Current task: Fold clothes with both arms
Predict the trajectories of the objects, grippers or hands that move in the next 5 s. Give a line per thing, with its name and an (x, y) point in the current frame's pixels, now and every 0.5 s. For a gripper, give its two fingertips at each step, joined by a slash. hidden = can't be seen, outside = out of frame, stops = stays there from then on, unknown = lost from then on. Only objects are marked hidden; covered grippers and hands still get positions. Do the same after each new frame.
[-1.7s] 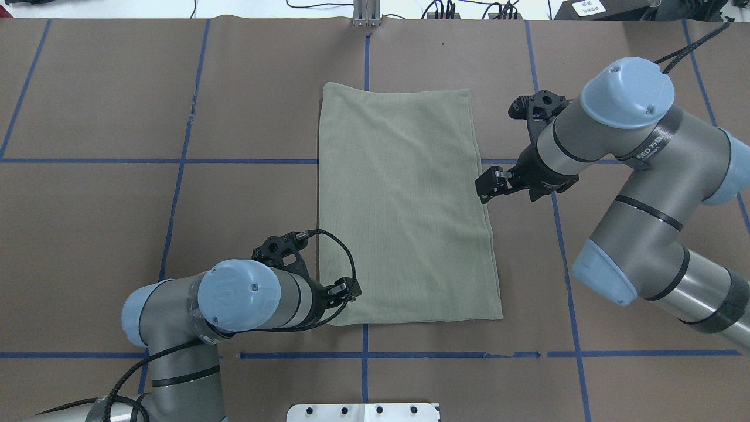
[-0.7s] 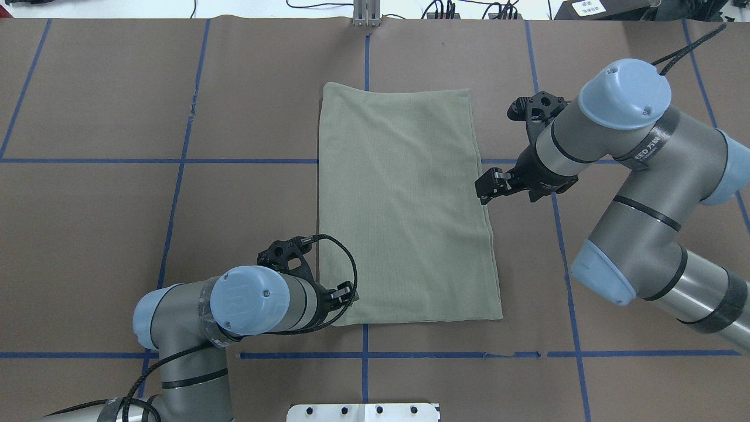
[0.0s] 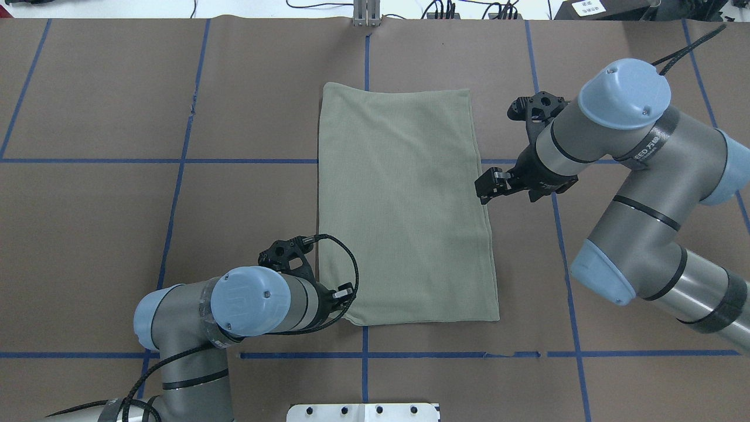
sage green garment: (404, 209) (404, 210) (403, 211) (403, 211) (403, 211) (403, 211) (403, 211) (402, 212) (401, 212) (399, 219) (395, 233)
robot's left gripper: (327, 308)/(341, 302) (336, 308)/(340, 306) (337, 309)/(341, 308) (338, 310)/(342, 308) (338, 310)/(342, 308) (338, 309)/(342, 308) (339, 311)/(343, 310) (341, 312)/(345, 310) (342, 312)/(346, 310) (342, 312)/(346, 310) (342, 322)/(346, 320)
robot's right gripper: (483, 200)/(528, 198) (479, 205)/(524, 205) (448, 245)/(494, 252) (429, 282)/(474, 296) (426, 293)/(467, 317) (434, 298)/(474, 322) (440, 301)/(480, 325) (445, 306)/(473, 322) (443, 307)/(461, 319) (439, 301)/(442, 303) (437, 306)/(440, 308)

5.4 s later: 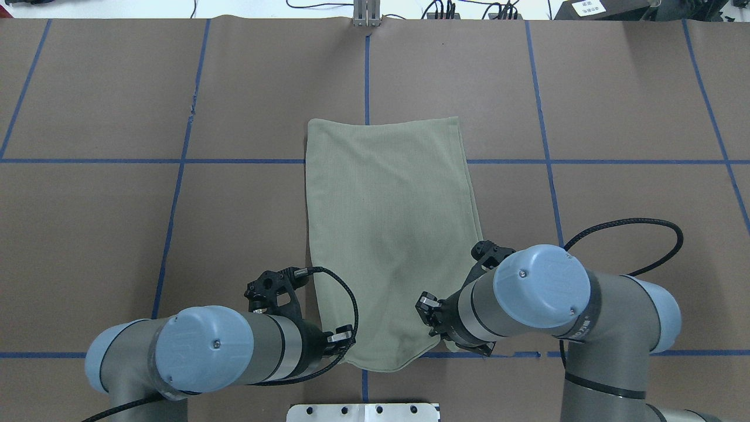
sage green garment: (393, 243) (389, 246) (392, 219) (393, 201) (391, 193) stops
robot's left gripper: (336, 346)/(340, 345) (320, 350)/(325, 349) (323, 277)/(327, 276) (318, 203)/(321, 201) (321, 169)/(325, 167) (294, 140)/(321, 125) (237, 112)/(277, 95) (156, 90)/(200, 86) (130, 86)/(175, 83) stops
robot's right gripper: (434, 332)/(438, 334) (436, 322)/(439, 324) (432, 265)/(435, 267) (430, 211)/(433, 214) (429, 167)/(432, 170) (428, 138)/(445, 152) (421, 127)/(457, 153) (378, 186)/(419, 199) (364, 210)/(406, 210) (370, 187)/(410, 185) (386, 155)/(425, 154)

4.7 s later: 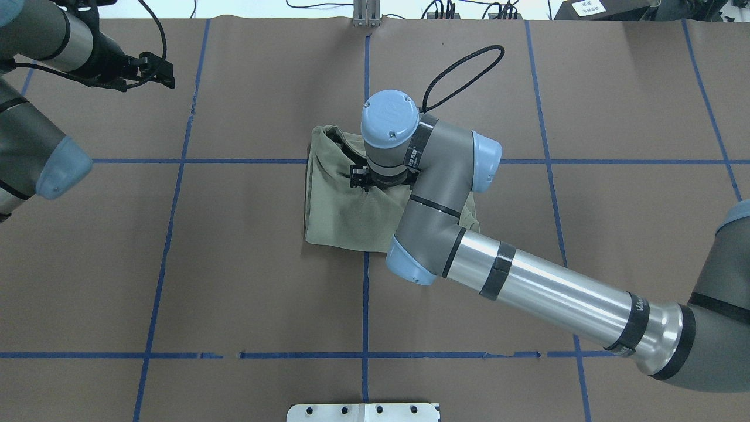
robot's left gripper: (126, 86)/(171, 83) (125, 85)/(170, 82) (125, 85)/(170, 82) (109, 83)/(154, 82) outside/(30, 102) outside outside outside outside stops
robot's right gripper: (373, 177)/(413, 176) (392, 143)/(432, 142) (401, 119)/(440, 119) (446, 88)/(487, 87) (587, 89)/(627, 84) (714, 127)/outside outside outside outside outside outside

